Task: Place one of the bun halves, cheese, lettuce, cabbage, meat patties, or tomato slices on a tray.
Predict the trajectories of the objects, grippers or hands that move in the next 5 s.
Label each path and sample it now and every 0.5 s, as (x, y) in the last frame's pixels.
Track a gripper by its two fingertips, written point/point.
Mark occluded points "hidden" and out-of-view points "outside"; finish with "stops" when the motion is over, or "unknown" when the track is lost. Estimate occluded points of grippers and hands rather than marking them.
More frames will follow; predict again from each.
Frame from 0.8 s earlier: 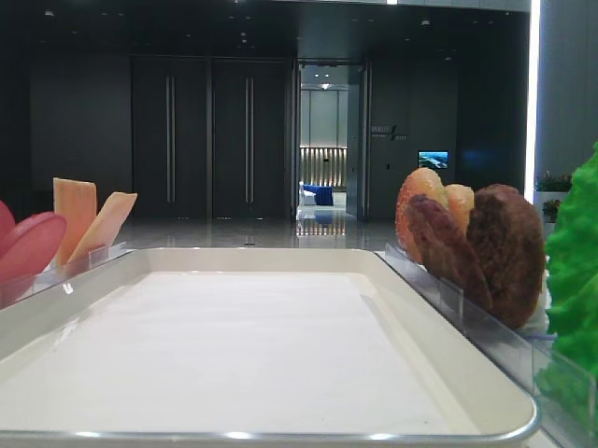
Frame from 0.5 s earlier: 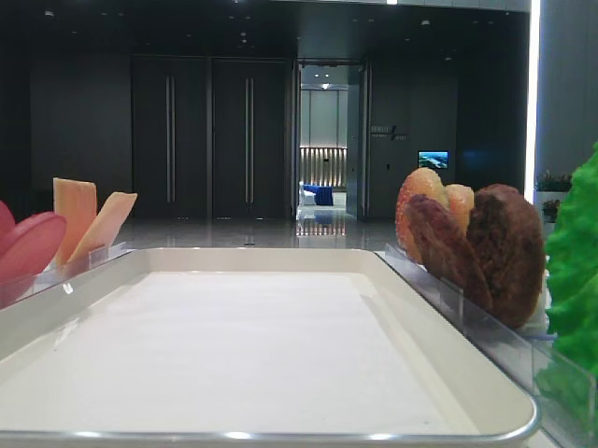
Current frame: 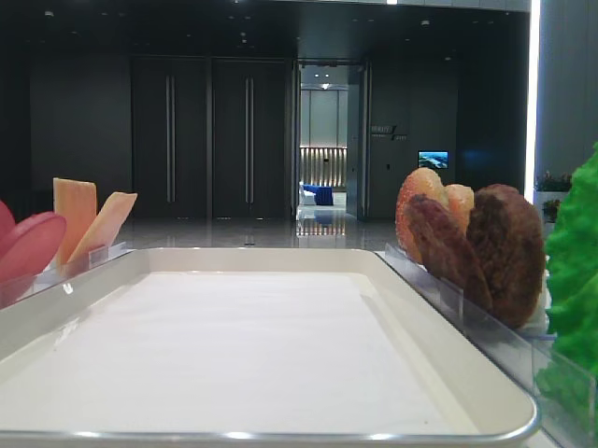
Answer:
toasted bottom bun half: hidden hidden hidden hidden hidden hidden hidden hidden hidden (51, 122) (145, 172)
robot's left gripper: outside outside outside outside outside outside outside outside outside (59, 87)/(81, 85) (241, 146)/(258, 139)

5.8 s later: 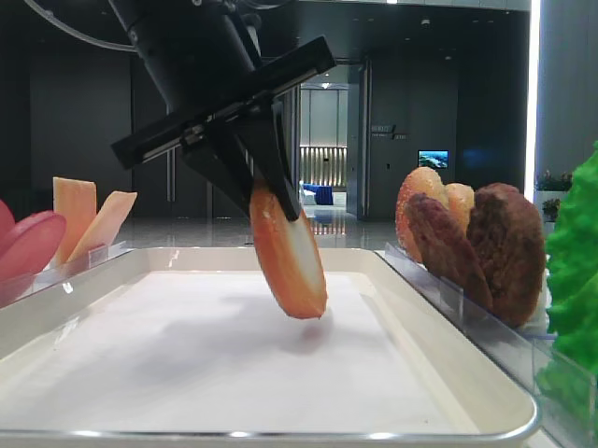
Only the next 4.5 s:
toasted bottom bun half: (288, 248) (290, 265) (284, 268) (258, 276) (219, 294) (194, 333) stops
robot's left gripper: (287, 241)/(304, 234) (289, 260)/(306, 253) (282, 266)/(302, 258) (235, 295)/(264, 287) (157, 279)/(230, 268) (85, 188)/(179, 182) (81, 83)/(171, 71) outside outside outside

